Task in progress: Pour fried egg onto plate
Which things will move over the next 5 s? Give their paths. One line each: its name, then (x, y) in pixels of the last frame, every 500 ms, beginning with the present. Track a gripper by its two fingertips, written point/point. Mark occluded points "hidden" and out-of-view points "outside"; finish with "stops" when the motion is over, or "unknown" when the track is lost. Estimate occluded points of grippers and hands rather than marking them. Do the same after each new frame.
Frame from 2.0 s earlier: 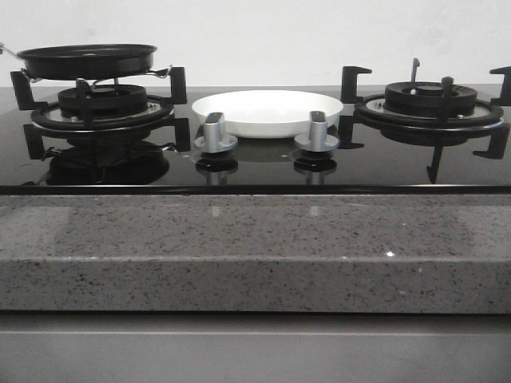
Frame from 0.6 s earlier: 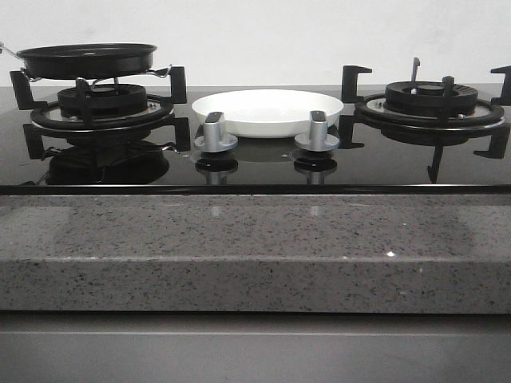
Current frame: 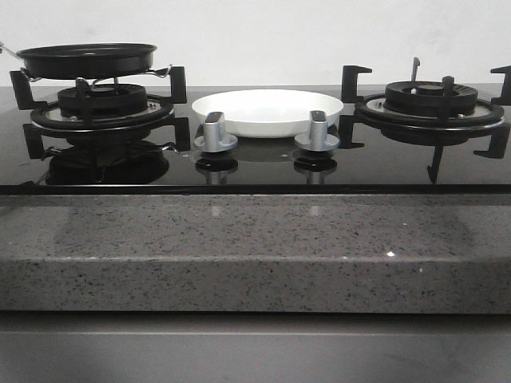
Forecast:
white plate: (267, 113) (267, 113) (267, 113) (267, 113) (267, 113) (267, 113) (267, 112) (264, 110) (266, 45) (265, 81) (264, 111)
robot's right gripper: outside outside outside (419, 12)/(462, 17) (351, 59)/(387, 63) (330, 99)/(363, 102) (329, 107)/(348, 109) (327, 98)/(329, 98) (341, 2)/(343, 3) (354, 40)/(356, 41) (349, 87)/(352, 88)

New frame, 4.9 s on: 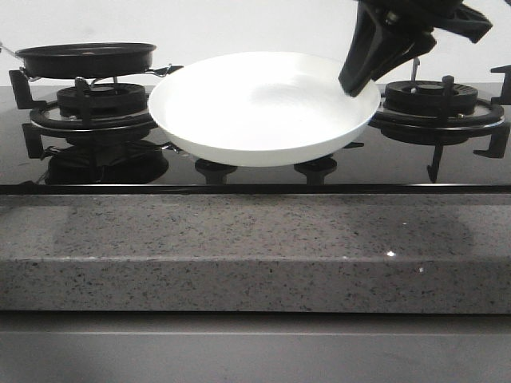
white plate: (264, 109) (261, 120) stops
black frying pan: (86, 61) (86, 61) (86, 61) (86, 61) (86, 61) (86, 61) (90, 59) (94, 57) (96, 10) (143, 0) (176, 4)
robot's right gripper: (350, 79)/(353, 80) (347, 95)/(349, 95) stops

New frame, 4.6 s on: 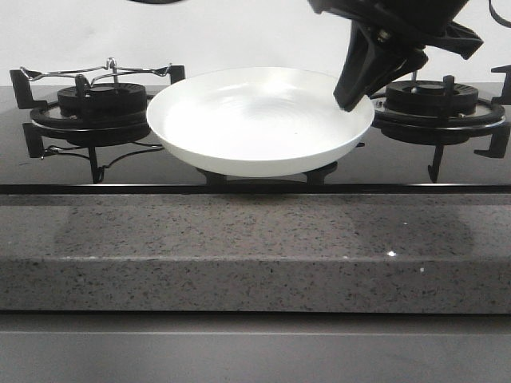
black frying pan: (153, 0) (181, 5) (208, 10) (208, 8) (129, 1) (83, 22) (85, 47) (86, 59) stops

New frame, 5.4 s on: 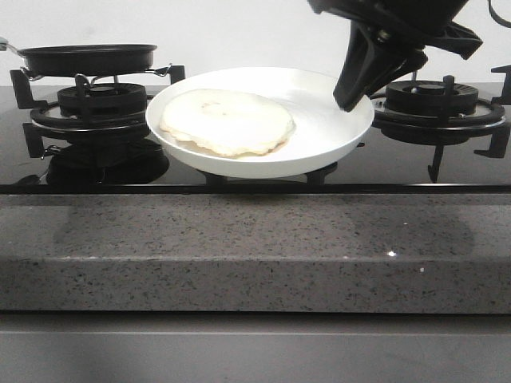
white plate: (260, 122) (260, 121) (254, 12) (264, 67) (262, 92) (260, 117) stops
fried egg: (226, 122) (226, 121) (221, 15) (238, 68) (237, 90) (236, 112) stops
robot's right gripper: (346, 94)/(349, 95) (346, 94)/(349, 95) outside (334, 52)/(336, 52) (325, 96)/(332, 97) (323, 19)/(351, 28) outside outside outside outside outside

